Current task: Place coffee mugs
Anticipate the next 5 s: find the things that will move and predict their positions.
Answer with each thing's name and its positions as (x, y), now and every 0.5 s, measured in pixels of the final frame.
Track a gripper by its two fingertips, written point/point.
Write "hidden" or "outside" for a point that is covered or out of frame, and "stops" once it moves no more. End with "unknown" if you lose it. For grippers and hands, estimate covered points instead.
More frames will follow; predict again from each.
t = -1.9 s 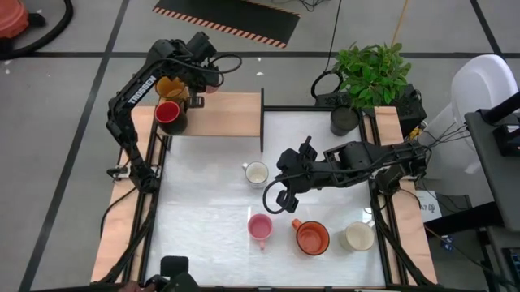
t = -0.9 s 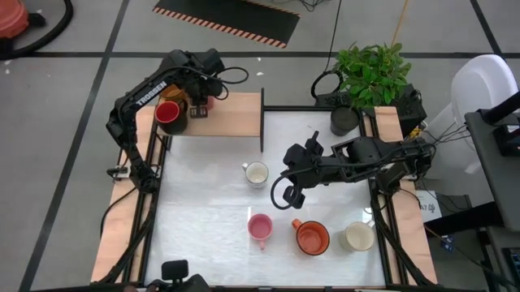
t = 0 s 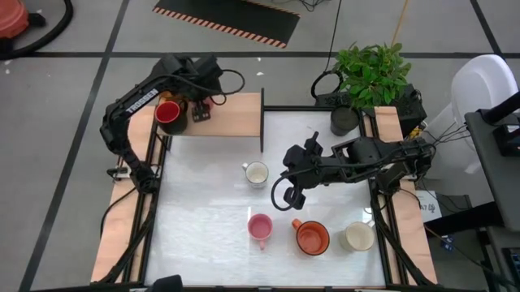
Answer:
robot's left gripper: (200, 92)/(204, 108) (223, 98)/(229, 115) (229, 106)/(232, 115) (216, 102)/(218, 108) (208, 101)/(210, 107) (218, 110)/(220, 116) (231, 129)/(233, 136) (227, 129)/(229, 136) (217, 122)/(220, 128) stops
robot's right gripper: (281, 174)/(281, 174) (279, 174)/(279, 174) (278, 179)/(278, 179) (278, 180)/(278, 180) (279, 181)/(279, 181) (282, 181)/(282, 181) (302, 176)/(302, 176) (338, 179)/(341, 176) (335, 180)/(343, 171) (330, 180)/(337, 169) (330, 182)/(335, 174)

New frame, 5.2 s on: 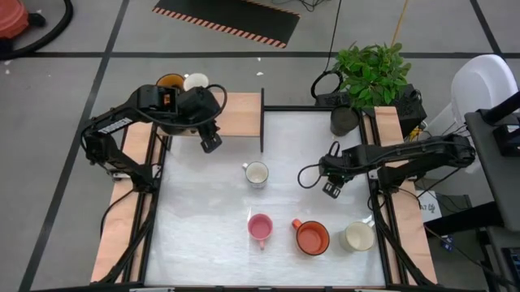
yellow patterned mug: hidden hidden hidden (305, 152) (290, 145) (268, 129) (255, 114) (247, 99) (239, 84) (247, 98) (248, 104)
robot's left gripper: (216, 122)/(219, 129) (216, 122)/(219, 129) (216, 122)/(219, 129) (215, 123)/(219, 129) (204, 124)/(209, 130) (202, 132)/(207, 139) (202, 138)/(206, 145) (200, 133)/(204, 139) stops
robot's right gripper: (331, 180)/(333, 177) (321, 182)/(321, 182) (315, 165)/(315, 165) (302, 161)/(303, 160) (286, 154)/(287, 154) (270, 135)/(270, 135) (241, 119)/(242, 119) (234, 93)/(234, 92) (234, 87)/(234, 87) (243, 103)/(243, 102) (245, 108)/(246, 108)

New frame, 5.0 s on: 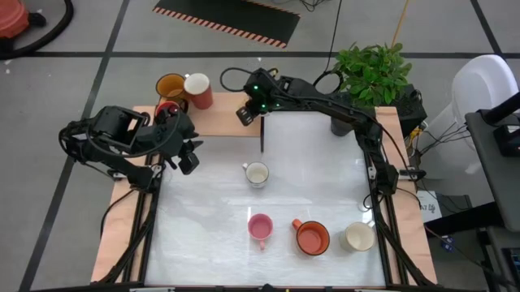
yellow patterned mug: (248, 104) (248, 106) (247, 111) stops
robot's left gripper: (199, 135)/(203, 142) (199, 134)/(203, 141) (199, 134)/(203, 141) (199, 134)/(203, 141) (199, 133)/(203, 140) (221, 121)/(224, 129) (229, 113)/(231, 121) (233, 116)/(235, 123) (238, 97)/(237, 112) (240, 111)/(233, 124) (240, 118)/(239, 121)
robot's right gripper: (245, 108)/(246, 108) (244, 110)/(246, 108) (241, 110)/(244, 107) (236, 107)/(239, 104) (233, 108)/(236, 105) (257, 100)/(261, 96) (287, 112)/(291, 107) (310, 115)/(314, 110) (310, 116)/(314, 111) (309, 120)/(313, 115) (307, 135)/(310, 130)

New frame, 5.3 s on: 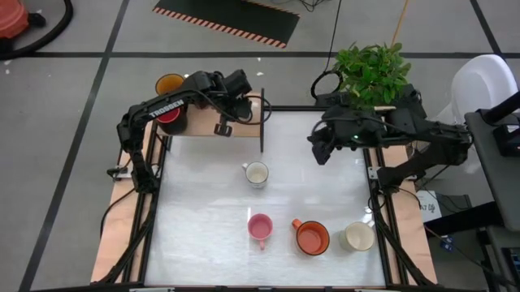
robot's left gripper: (237, 115)/(237, 116) (229, 100)/(229, 102) (227, 97)/(227, 98) (227, 93)/(229, 98) (224, 97)/(225, 108) (223, 92)/(222, 103) (219, 99)/(217, 109) (223, 102)/(223, 104) (225, 98)/(225, 100) stops

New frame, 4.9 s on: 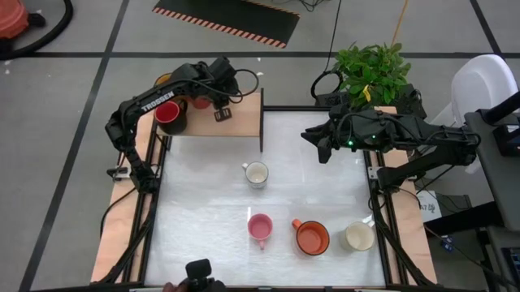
pale green mug: (357, 237) (357, 237) (357, 237) (357, 237) (357, 237) (357, 237) (357, 237) (357, 237) (357, 237) (351, 231) (315, 204)
robot's left gripper: (225, 97)/(225, 100) (225, 89)/(228, 97) (227, 88)/(231, 99) (220, 80)/(229, 96) (235, 113)/(244, 131) (239, 137)/(247, 155) (239, 149)/(247, 168) (225, 166)/(235, 184) (219, 172)/(230, 190) (214, 171)/(224, 188) (215, 162)/(225, 180)
robot's right gripper: (301, 134)/(304, 131) (301, 134)/(304, 131) (301, 134)/(304, 131) (302, 137)/(305, 134) (309, 159)/(311, 155) (328, 202)/(330, 198) (343, 216)/(344, 209) (352, 236)/(349, 225) (362, 232)/(361, 225) (359, 225)/(359, 225) (339, 196)/(339, 196)

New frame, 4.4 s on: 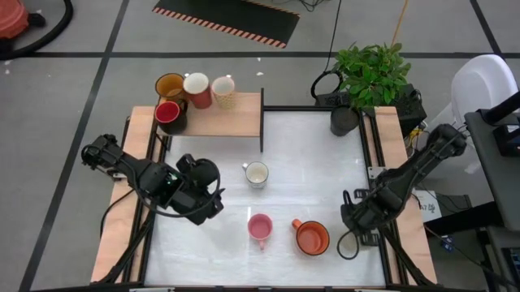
pale green mug: (357, 237) (322, 210) (287, 183) (262, 152) (256, 117) (256, 98) (257, 96) (257, 96) (256, 99) (254, 102) (249, 104)
robot's left gripper: (214, 172)/(225, 189) (215, 164)/(226, 182) (215, 155)/(222, 170) (192, 150)/(198, 160) (197, 170)/(203, 179) (204, 170)/(210, 177) (205, 161)/(212, 168) stops
robot's right gripper: (359, 227)/(359, 226) (348, 204)/(348, 204) (302, 177)/(303, 176) (268, 144)/(269, 144) (264, 113)/(264, 112) (269, 88)/(269, 88) (268, 82)/(269, 81) (264, 91)/(264, 90) (264, 95)/(265, 95) stops

